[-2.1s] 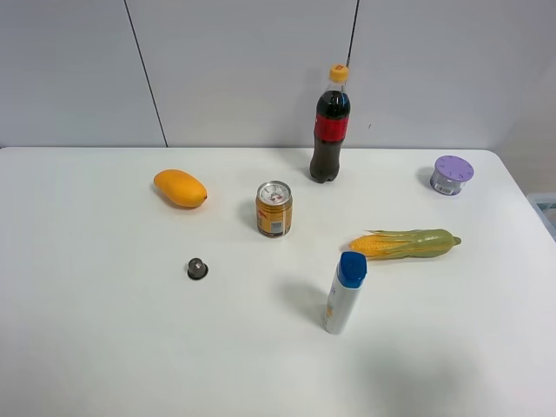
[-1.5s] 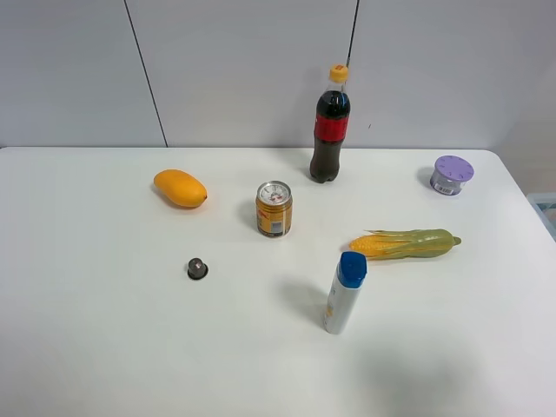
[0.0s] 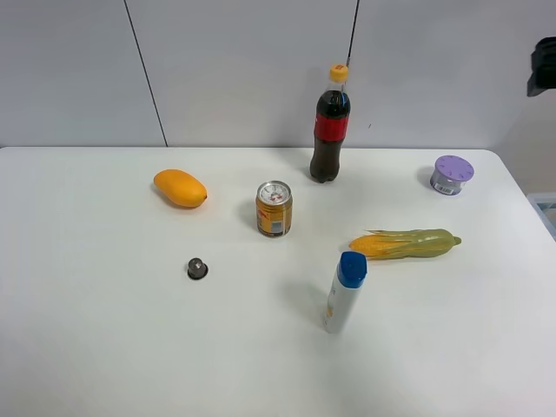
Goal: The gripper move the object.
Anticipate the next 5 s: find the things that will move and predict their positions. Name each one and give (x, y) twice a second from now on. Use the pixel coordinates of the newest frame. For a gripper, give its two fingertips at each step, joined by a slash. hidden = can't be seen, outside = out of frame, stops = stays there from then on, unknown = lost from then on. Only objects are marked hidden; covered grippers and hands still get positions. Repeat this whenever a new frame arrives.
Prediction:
small round container with purple lid: (452, 175) (452, 175) (452, 175) (452, 175) (455, 175) (458, 175) (467, 176) (427, 161) (370, 140) (304, 141) (241, 188)
black robot gripper: (530, 95)/(554, 92) (473, 126)/(520, 125) (437, 155)/(486, 157) (426, 173)/(473, 175) (433, 174)/(476, 177) (439, 169)/(478, 175) (447, 166)/(489, 174) (408, 153)/(449, 155) (352, 136)/(391, 130) (288, 142)/(324, 129) (224, 196)/(259, 176)

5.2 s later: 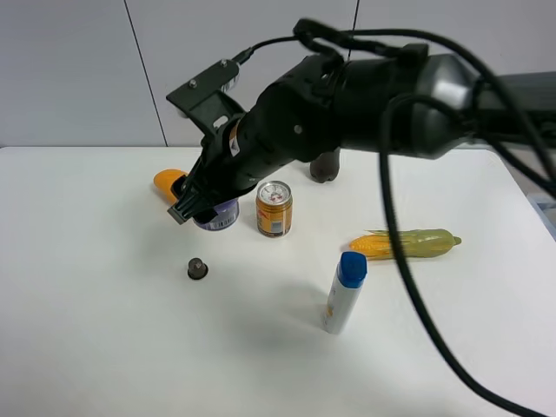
small round container with purple lid: (215, 207) (209, 233) (224, 231) (228, 234) (233, 237) stops
black robot gripper: (199, 218)/(233, 195) (193, 248)/(224, 222) (208, 242)/(241, 221) (213, 246)/(245, 224) (217, 250)/(249, 227) (220, 253)/(252, 228) (214, 252)/(253, 223) (209, 251)/(254, 217) (194, 183)/(246, 150) (240, 146)/(294, 110) (373, 125)/(423, 101)

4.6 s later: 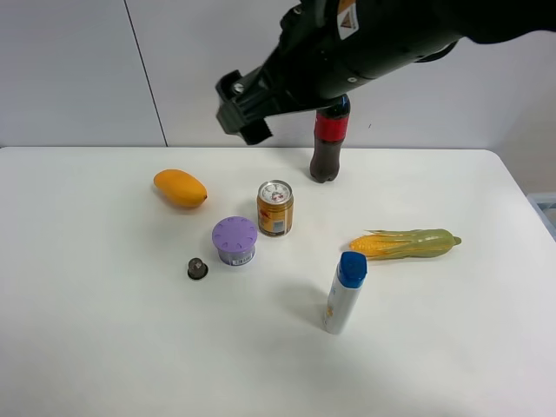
black robot gripper: (254, 142)/(308, 104) (403, 121)/(452, 100) (515, 113)/(554, 102) outside outside outside outside outside outside outside outside

